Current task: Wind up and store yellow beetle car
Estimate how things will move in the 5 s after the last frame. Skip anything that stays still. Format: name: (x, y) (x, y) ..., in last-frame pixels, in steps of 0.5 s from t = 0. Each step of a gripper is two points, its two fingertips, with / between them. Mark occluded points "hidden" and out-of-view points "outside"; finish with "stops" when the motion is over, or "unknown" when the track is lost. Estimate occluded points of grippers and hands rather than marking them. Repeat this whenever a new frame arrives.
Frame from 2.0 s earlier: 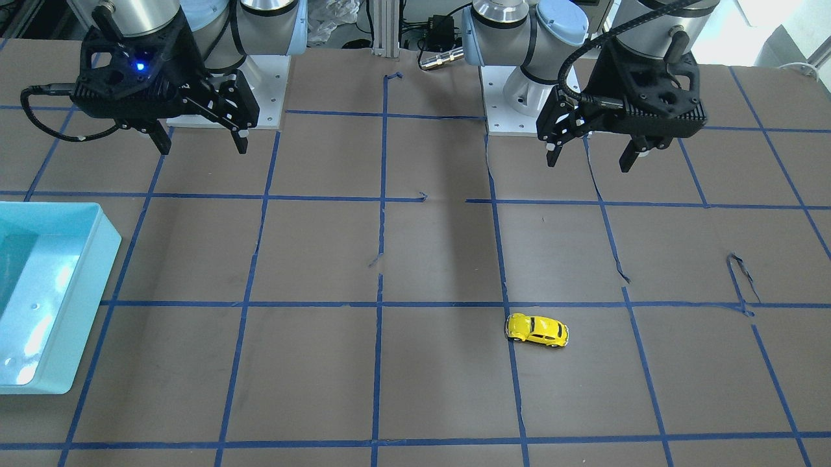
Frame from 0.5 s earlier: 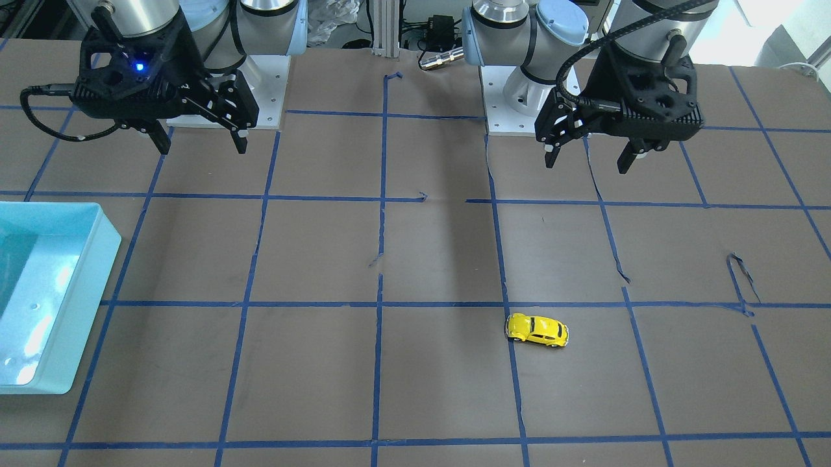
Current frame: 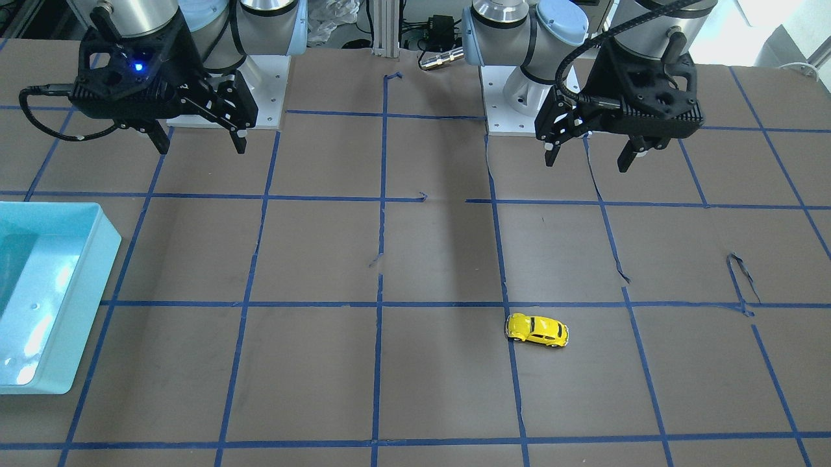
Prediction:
robot's left gripper: (617, 167)/(551, 162) (609, 169)/(542, 161) (605, 171)/(539, 163) (600, 178)/(535, 166) (598, 188)/(535, 173) (576, 241)/(524, 214) (554, 292)/(520, 253) (556, 330)/(541, 285) (545, 345)/(544, 299) (535, 352)/(537, 309) (543, 350)/(543, 309)

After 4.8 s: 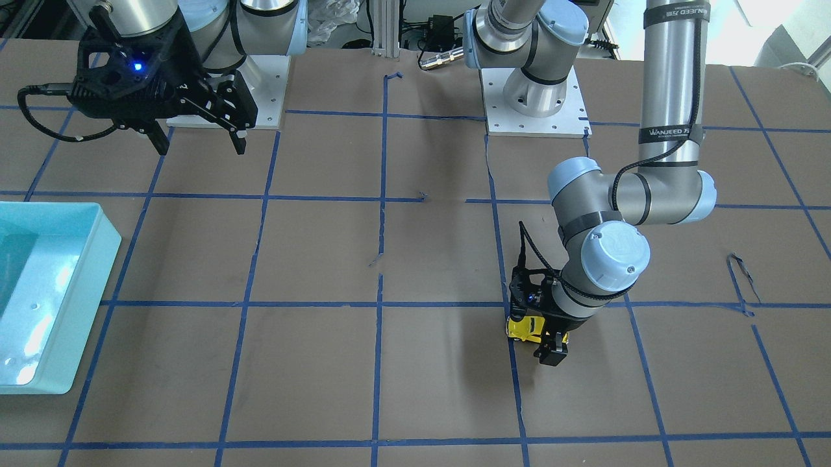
yellow toy beetle car: (538, 330) (538, 330) (538, 329) (539, 328) (542, 329) (547, 329) (565, 330) (587, 329) (608, 328) (595, 326) (492, 322)
robot's left gripper: (538, 353)/(539, 310) (543, 345)/(543, 305) (538, 342)/(539, 309) (539, 337)/(539, 316) (542, 338)/(539, 317) (547, 338)/(544, 317) (564, 340)/(560, 319) (591, 341)/(587, 320) (618, 338)/(613, 318) (627, 338)/(621, 313) (636, 345)/(624, 300)

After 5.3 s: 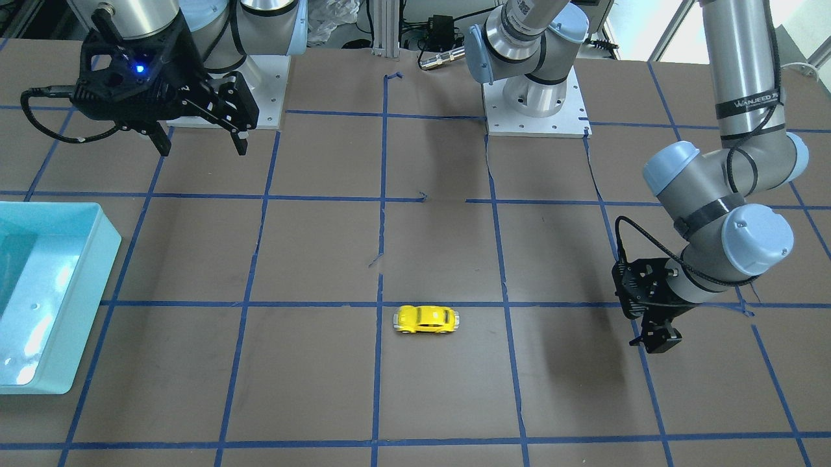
yellow toy beetle car: (426, 319) (250, 317) (138, 315) stops
robot's left gripper: (632, 341)/(618, 296) (599, 324)/(578, 277) (573, 291)/(534, 249) (586, 228)/(528, 204) (600, 165)/(537, 159) (604, 164)/(540, 163) stops
robot's right gripper: (241, 150)/(171, 151) (241, 149)/(171, 151) (241, 148)/(172, 150) (223, 150)/(153, 150) (186, 167)/(119, 189) (180, 200)/(129, 233) (160, 243)/(130, 291) (144, 282)/(128, 331) (146, 283)/(136, 329) (144, 287)/(136, 328) (143, 302)/(138, 324)

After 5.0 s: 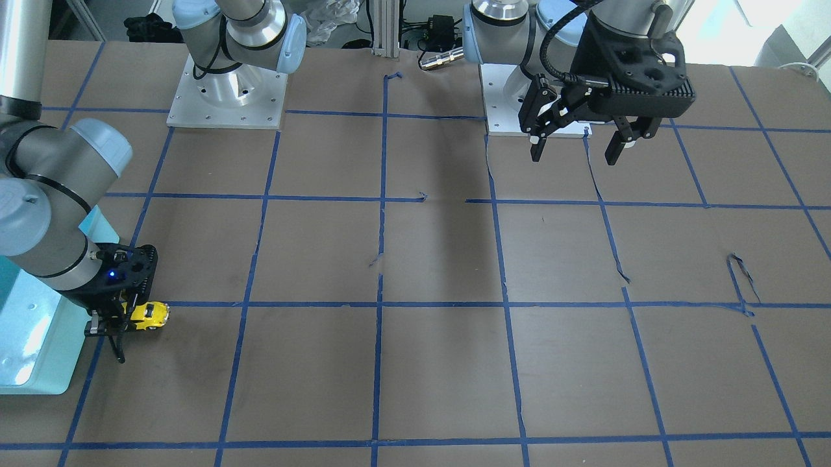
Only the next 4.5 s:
yellow toy beetle car: (136, 315) (81, 298) (30, 283) (29, 282) (27, 280) (30, 284) stops
robot's right gripper: (142, 303)/(137, 325) (117, 296)/(110, 320) (26, 270)/(13, 295) (22, 262)/(12, 284) (33, 272)/(24, 293) (16, 248)/outside (20, 200)/outside (119, 159)/(55, 205) (234, 145)/(166, 174) (238, 165)/(164, 182)

